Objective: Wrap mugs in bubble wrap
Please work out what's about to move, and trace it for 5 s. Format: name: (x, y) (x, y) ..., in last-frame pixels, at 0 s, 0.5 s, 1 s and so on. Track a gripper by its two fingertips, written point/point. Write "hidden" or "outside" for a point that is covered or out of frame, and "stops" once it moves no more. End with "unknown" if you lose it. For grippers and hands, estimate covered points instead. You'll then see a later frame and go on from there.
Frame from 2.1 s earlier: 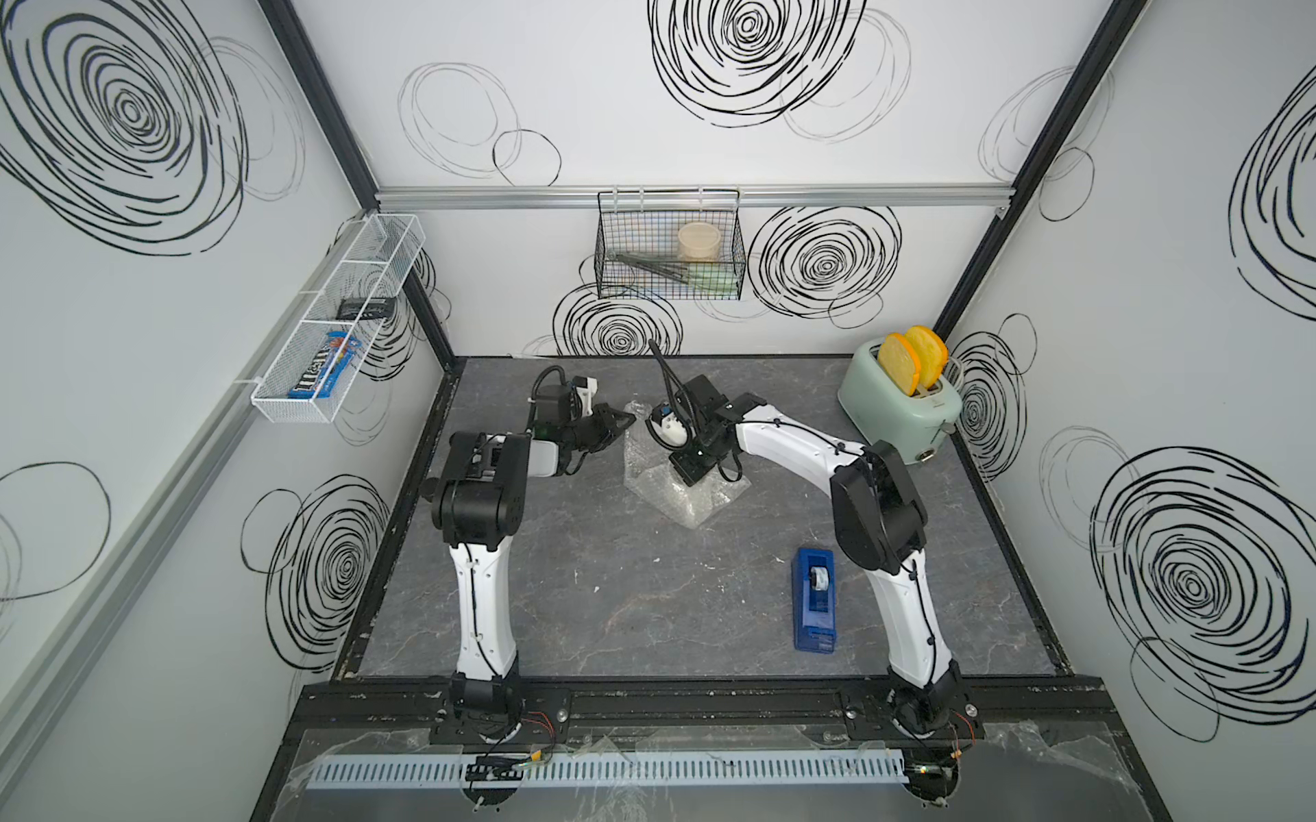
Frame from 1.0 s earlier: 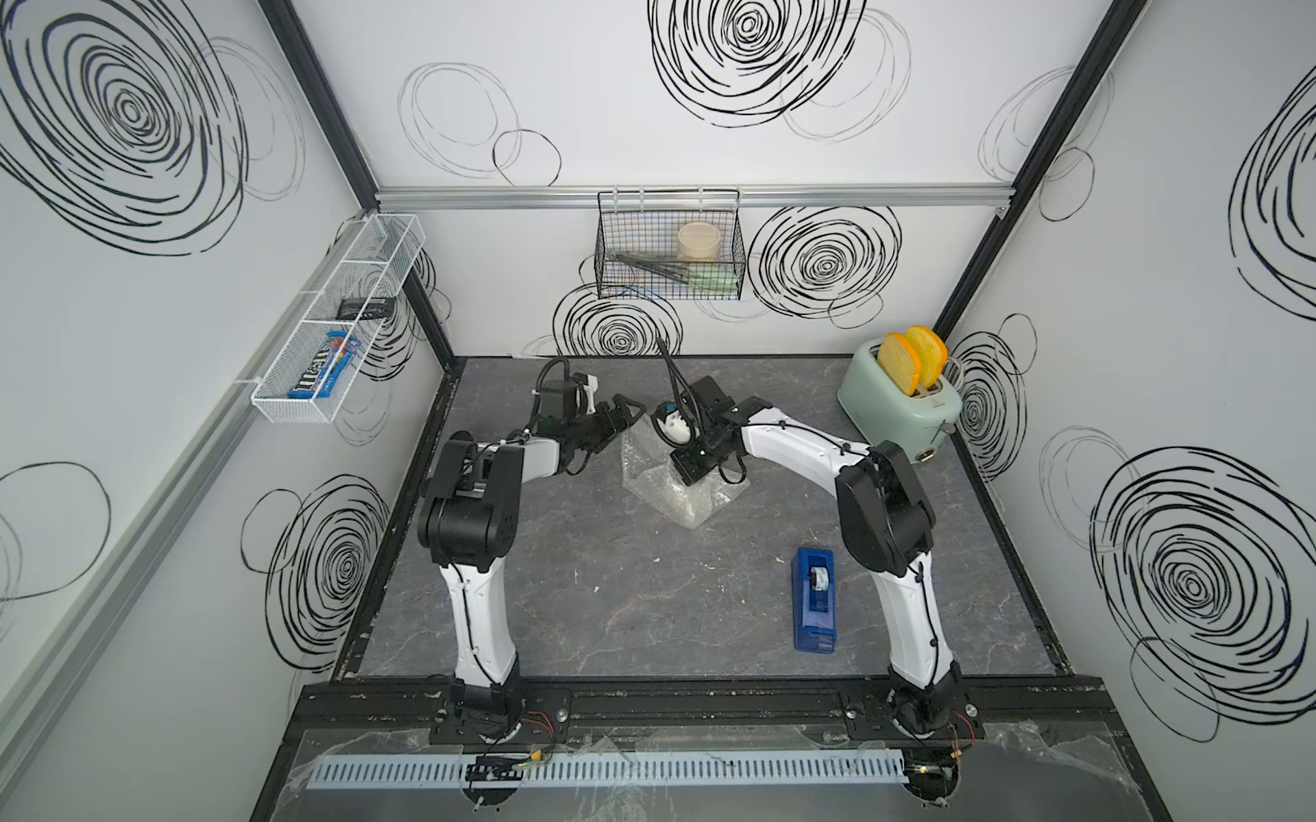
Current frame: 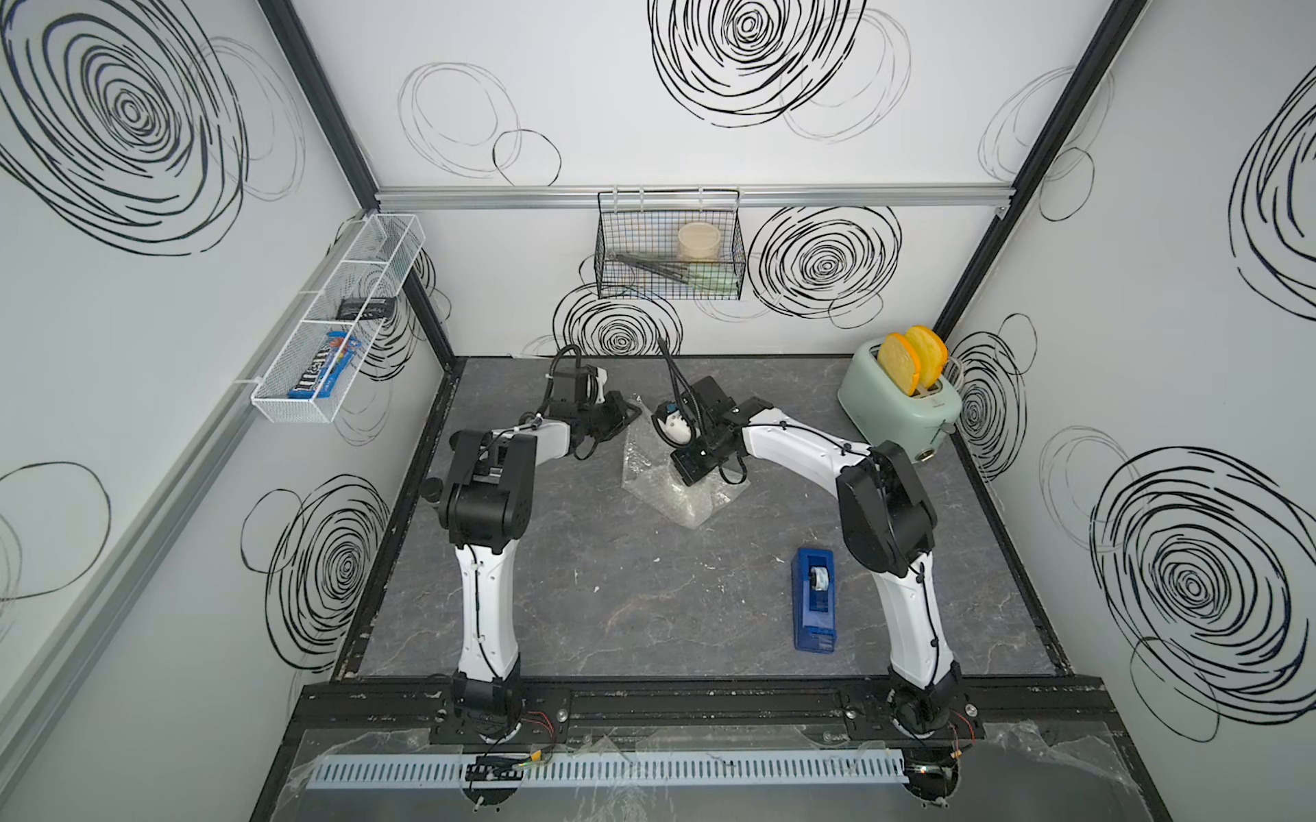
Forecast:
clear bubble wrap sheet: (681, 471) (681, 471) (683, 474) (687, 479) (693, 481) (696, 483) (702, 485) stops
cream mug: (689, 475) (689, 475) (691, 475) (693, 475) (697, 477) (700, 478) (704, 479) stops
left gripper: (637, 409)/(639, 415) (650, 417)/(652, 423) (675, 440)/(675, 446) (682, 451)/(682, 458) (687, 456)/(687, 462) (690, 458)/(690, 464) (697, 462)/(697, 469) (707, 467)/(707, 475) (719, 473)/(717, 481) (723, 471)/(721, 479) (704, 459)/(704, 466)
right gripper: (683, 479)/(677, 471) (683, 479)/(677, 471) (688, 479)/(682, 471) (691, 477)/(685, 469) (693, 473)/(687, 465) (692, 462)/(688, 455) (701, 446)/(699, 440) (711, 452)/(708, 446) (716, 460)/(712, 454) (717, 467)/(712, 461) (710, 471)/(706, 464)

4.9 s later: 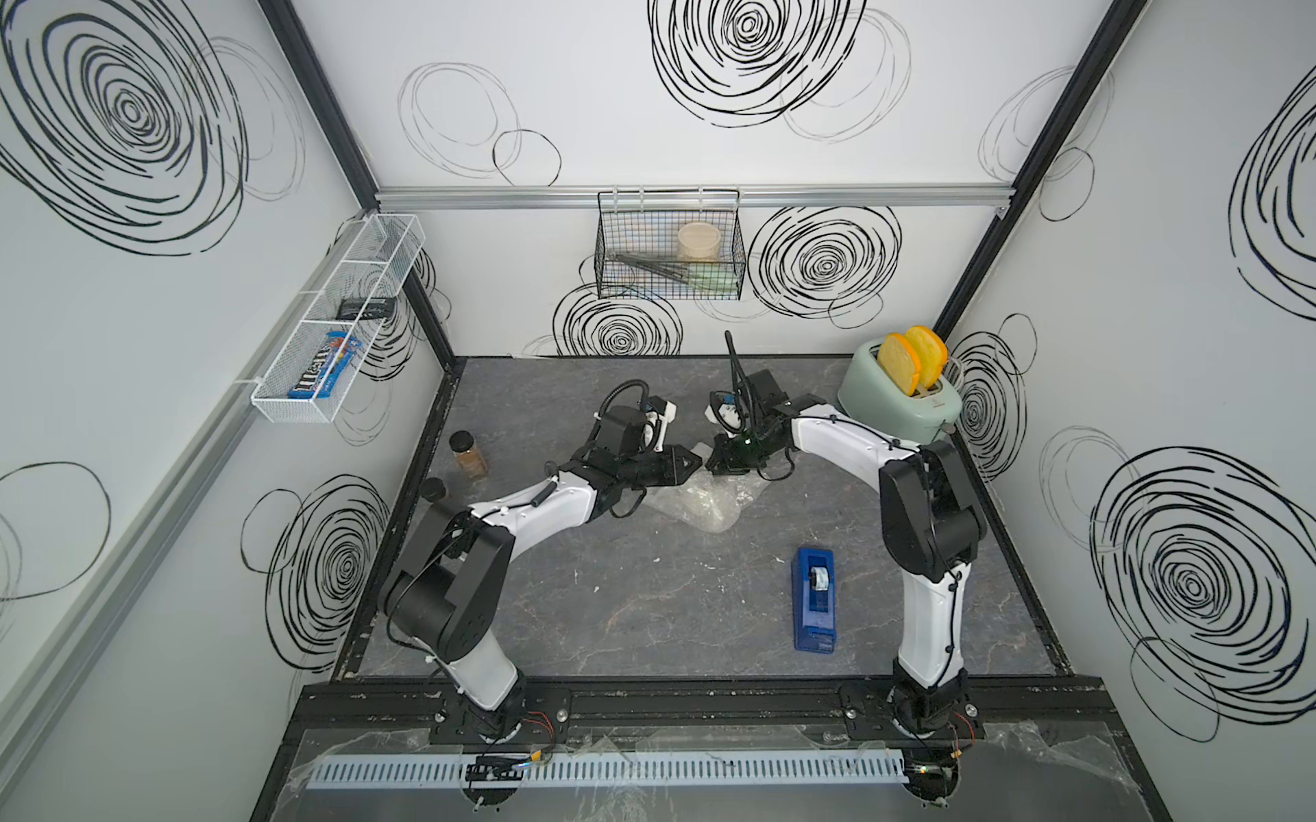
right gripper: (709, 471)/(705, 464) (711, 471)/(707, 464) (714, 459)/(710, 453) (716, 463)/(712, 457) (710, 467)/(706, 461) (707, 466)/(703, 459) (711, 448)/(709, 440) (753, 532)/(751, 508) (784, 589)/(784, 557) (794, 588)/(796, 564) (796, 567)/(798, 547)

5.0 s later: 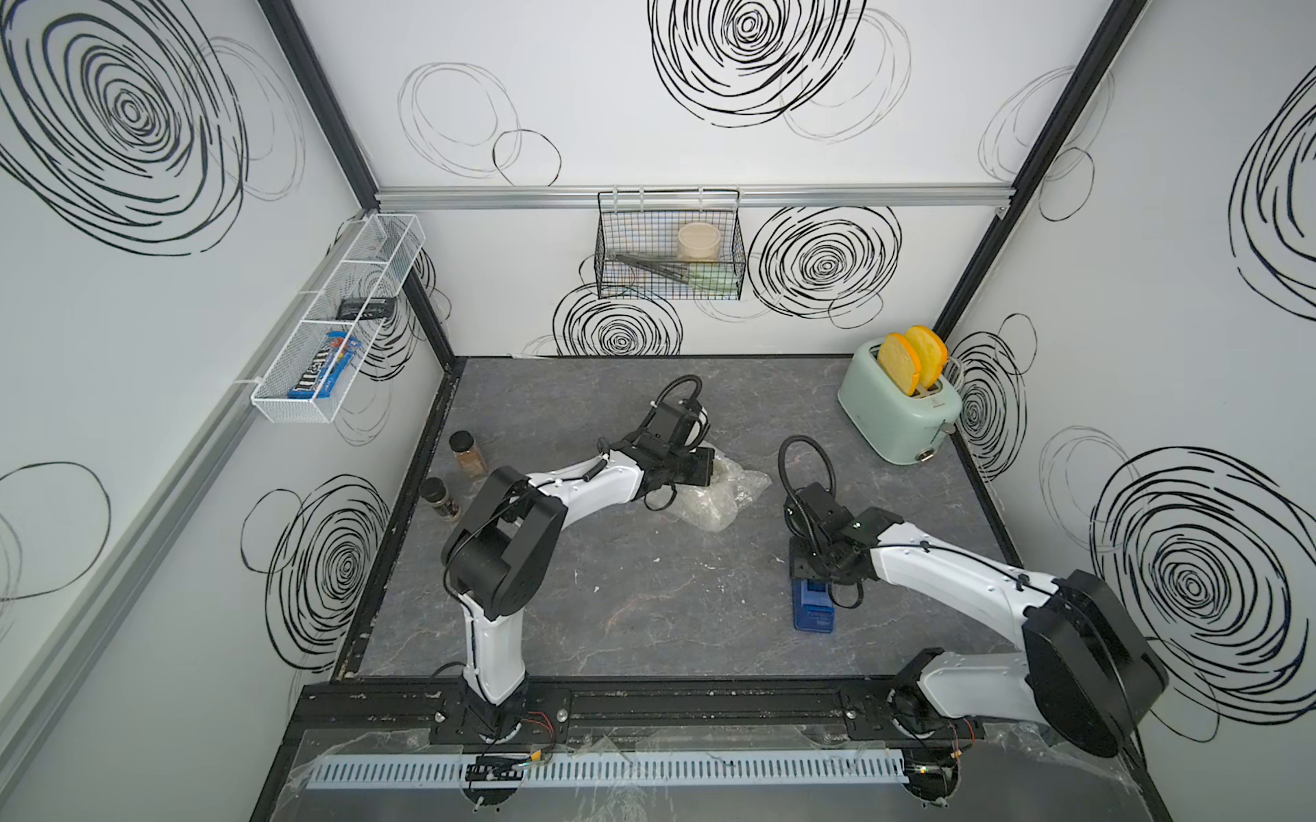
blue tape dispenser: (812, 582) (817, 520) (810, 497) stops
right gripper: (796, 567)/(798, 547) (801, 514)/(798, 494) (790, 490)/(783, 468) (827, 473)/(825, 444) (839, 540)/(831, 514) (845, 553)/(837, 522) (842, 543)/(839, 510) (840, 538)/(838, 506) (838, 534)/(836, 505) stops

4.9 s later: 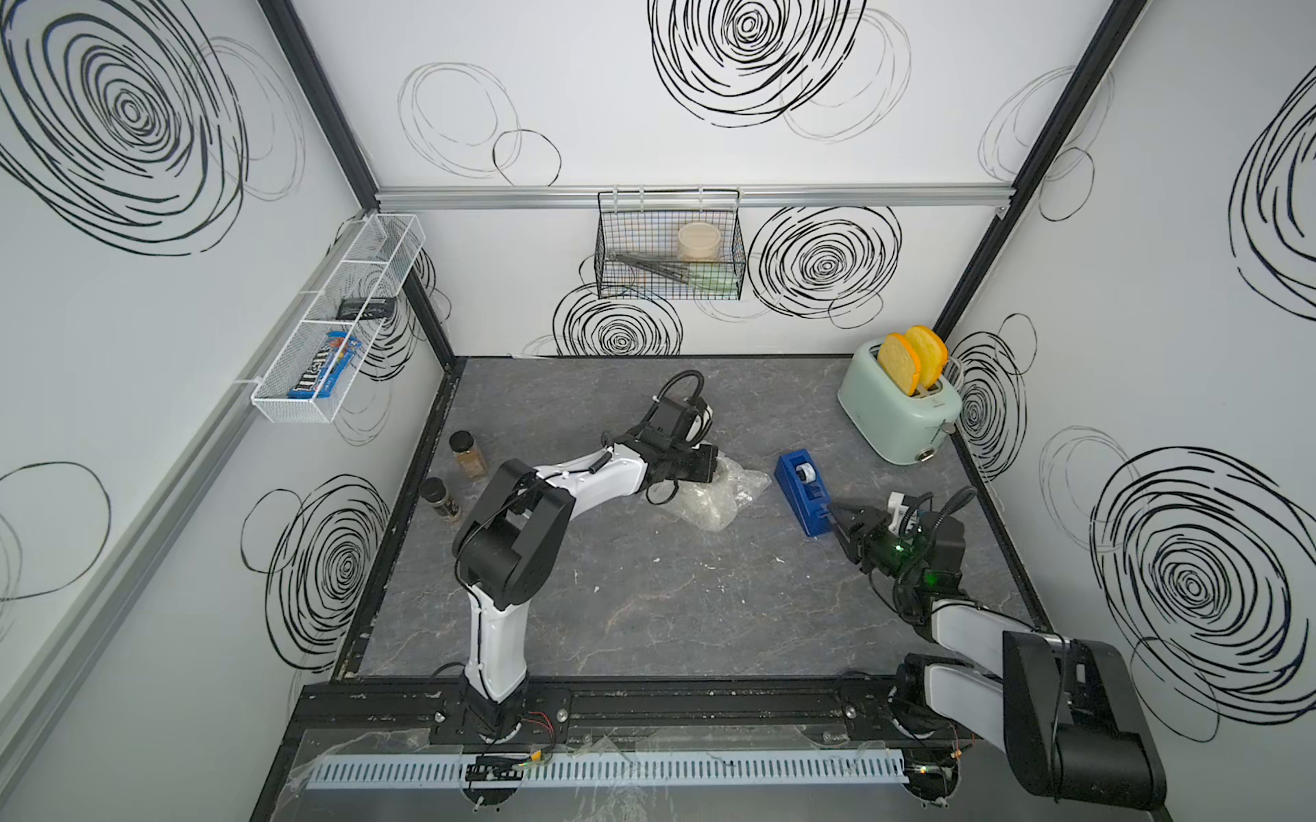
right gripper: (833, 526)/(829, 503) (836, 521)/(832, 505) (837, 502)/(833, 492) (830, 483)/(828, 476) (841, 494)/(839, 488) (841, 498)/(839, 492) (822, 460)/(820, 454) (810, 441)/(808, 435) (808, 447)/(806, 441) (823, 461)/(821, 455) (832, 482)/(830, 475)

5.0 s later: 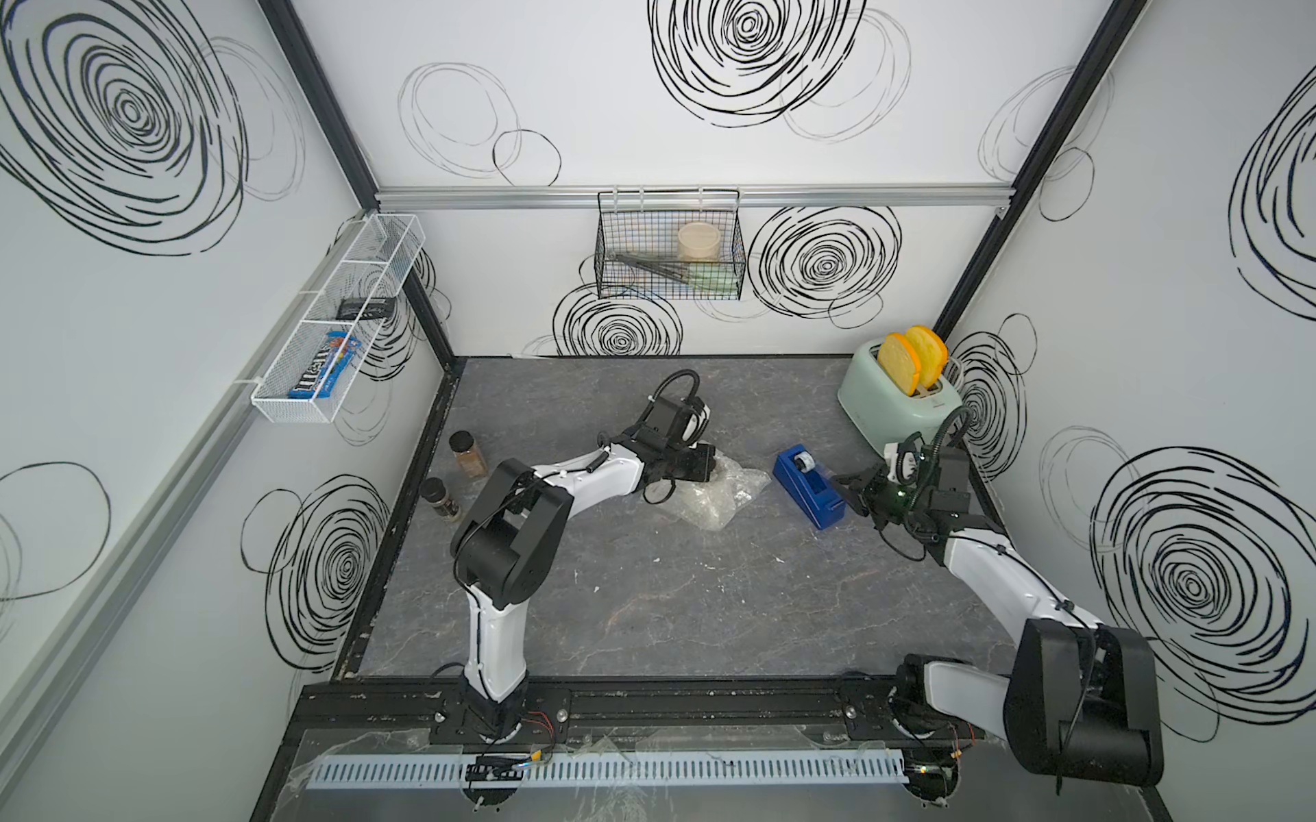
right gripper: (833, 483)/(831, 477) (836, 494)/(834, 488) (837, 512)/(835, 506) (846, 523)/(843, 517) (847, 533)/(845, 527) (843, 540)/(841, 534) (858, 510)/(856, 504) (762, 471)/(760, 465) (711, 474)/(709, 468) stops

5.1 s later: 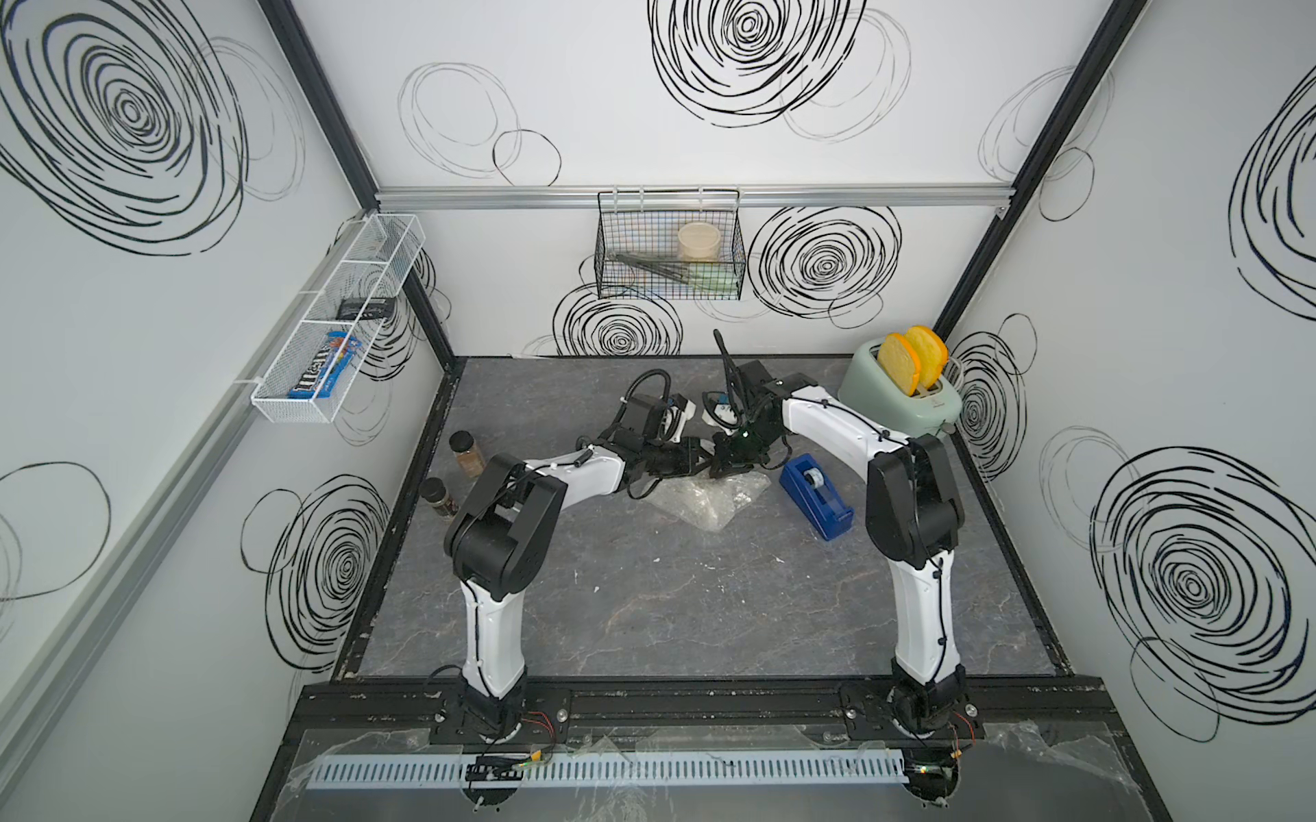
left gripper: (709, 454)/(707, 462) (701, 450)/(699, 458) (700, 451)/(698, 459) (701, 452)/(699, 460) (701, 452)/(699, 460) (701, 452)/(699, 460) (701, 452)/(699, 460) (701, 452)/(699, 460) (681, 432)/(677, 460) (543, 475)/(578, 475) (518, 481)/(555, 483)
right gripper: (714, 477)/(709, 471) (711, 479)/(707, 473) (712, 476)/(707, 471) (716, 469)/(710, 465) (718, 465)/(712, 461) (720, 475)/(714, 471) (717, 473)/(711, 467) (726, 462)/(722, 450) (849, 479)/(841, 444) (882, 520)/(894, 485) (864, 522)/(878, 487)

